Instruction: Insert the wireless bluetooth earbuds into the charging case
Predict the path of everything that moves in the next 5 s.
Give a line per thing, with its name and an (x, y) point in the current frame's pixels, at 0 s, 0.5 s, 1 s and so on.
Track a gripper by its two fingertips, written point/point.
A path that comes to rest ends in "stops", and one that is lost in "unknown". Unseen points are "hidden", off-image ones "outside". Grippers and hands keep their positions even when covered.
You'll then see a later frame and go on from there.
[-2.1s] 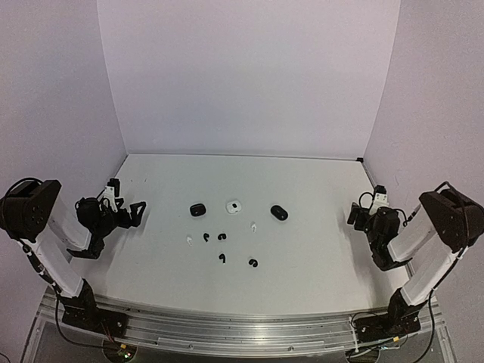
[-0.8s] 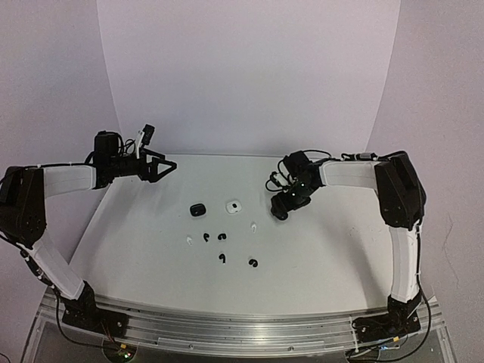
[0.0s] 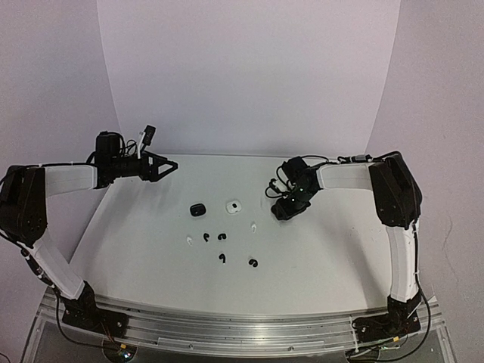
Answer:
black oval charging case: (279, 213) (254, 178) (226, 141) hidden hidden hidden (195, 149) (192, 149) (191, 149) (194, 144) (194, 146)
robot's left gripper: (166, 161)/(176, 166) (172, 158)/(179, 159) (192, 141)/(193, 142) (201, 135)/(201, 137) (200, 139)/(200, 140) (199, 140)/(198, 142) (195, 145)/(192, 149) (193, 146)/(190, 150) (193, 143)/(184, 155) (192, 144)/(186, 154) (191, 146)/(189, 150)
robot's right gripper: (279, 218)/(286, 214) (266, 200)/(273, 195) (218, 145)/(226, 135) (203, 154)/(210, 143) (203, 152)/(210, 141) (192, 170)/(214, 139) (202, 165)/(214, 150) (191, 165)/(197, 159) (193, 164)/(195, 161) (194, 158)/(196, 155) (194, 158)/(197, 154)

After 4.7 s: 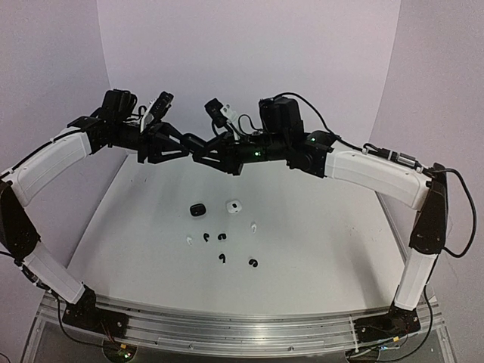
black oval charging case: (194, 144) (194, 147) (193, 150) (193, 153) stops
robot's left gripper: (192, 145)/(188, 152) (191, 146)/(189, 150) (191, 148)/(188, 153) (190, 153)/(187, 159) (189, 153)/(187, 159) (189, 154)/(186, 159) (189, 154)/(186, 159) (188, 154)/(186, 158) (189, 154)/(186, 157) (189, 154)/(186, 157) (189, 158)/(187, 163)
robot's right gripper: (195, 158)/(197, 154) (194, 158)/(196, 155) (192, 161)/(200, 149) (194, 154)/(203, 143) (196, 152)/(204, 144) (198, 149)/(207, 142) (202, 146)/(210, 140) (202, 146)/(210, 142) (200, 147)/(209, 142) (198, 149)/(207, 144) (200, 153)/(201, 152)

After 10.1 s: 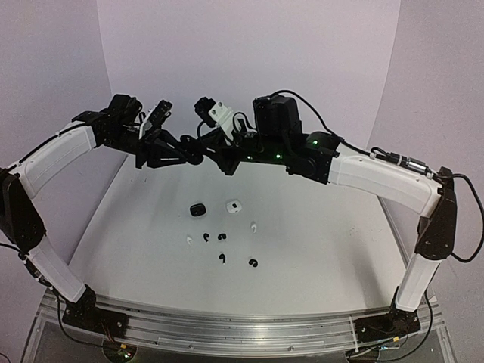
black oval charging case: (190, 150) (190, 155) (190, 159) (192, 162) (193, 169) (191, 167) stops
robot's left gripper: (189, 155)/(186, 159) (187, 162)/(184, 169) (188, 163)/(185, 169) (190, 166)/(188, 170) (191, 175)/(189, 179) (186, 172)/(185, 176) stops
robot's right gripper: (195, 147)/(197, 144) (193, 153)/(197, 147) (194, 154)/(200, 148) (197, 158)/(205, 151) (215, 111)/(228, 112) (252, 218)/(270, 217) (250, 249)/(262, 244) (254, 254)/(263, 250) (254, 260)/(261, 257) (252, 263)/(256, 260) (250, 265)/(252, 263)

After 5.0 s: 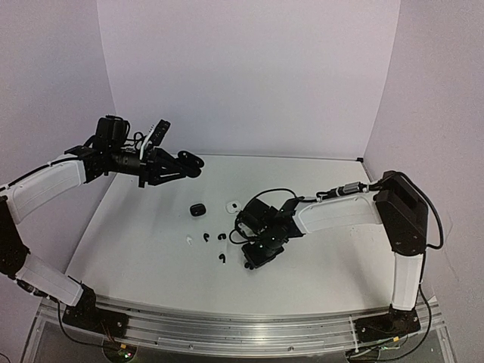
black oval charging case: (190, 164) (190, 164) (190, 162) (185, 153) (183, 146) (181, 139) stops
robot's left gripper: (185, 169)/(185, 173) (185, 168)/(185, 173) (185, 167)/(185, 171) (181, 159)/(183, 163) (178, 149)/(179, 153) (178, 145)/(179, 149) (179, 142)/(180, 146) stops
robot's right gripper: (250, 265)/(252, 263) (249, 265)/(249, 265) (250, 261)/(250, 261) (232, 192)/(232, 192) (207, 122)/(207, 122) (191, 125)/(191, 125) (191, 128)/(191, 128) (191, 131)/(191, 131) (188, 134)/(188, 134) (185, 139)/(187, 137) (181, 146)/(187, 139)

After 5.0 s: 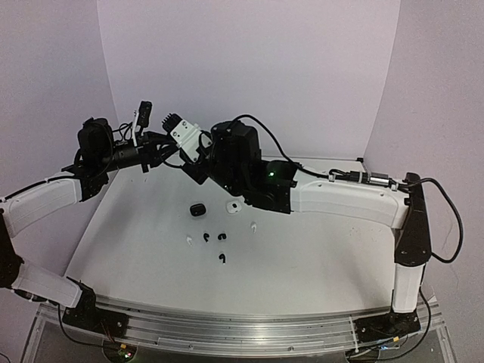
black oval charging case: (178, 137) (177, 133) (167, 132) (165, 134) stops
robot's left gripper: (179, 141)/(180, 144) (175, 140)/(177, 142) (164, 138)/(168, 140) (162, 142)/(166, 143) stops
robot's right gripper: (181, 146)/(188, 139) (204, 115)/(222, 107) (213, 194)/(227, 190) (218, 229)/(228, 226) (219, 230)/(225, 228) (222, 233)/(227, 232) (222, 236)/(224, 235) (223, 240)/(226, 239) (225, 241)/(225, 241) (225, 245)/(226, 244) (225, 249)/(228, 248)

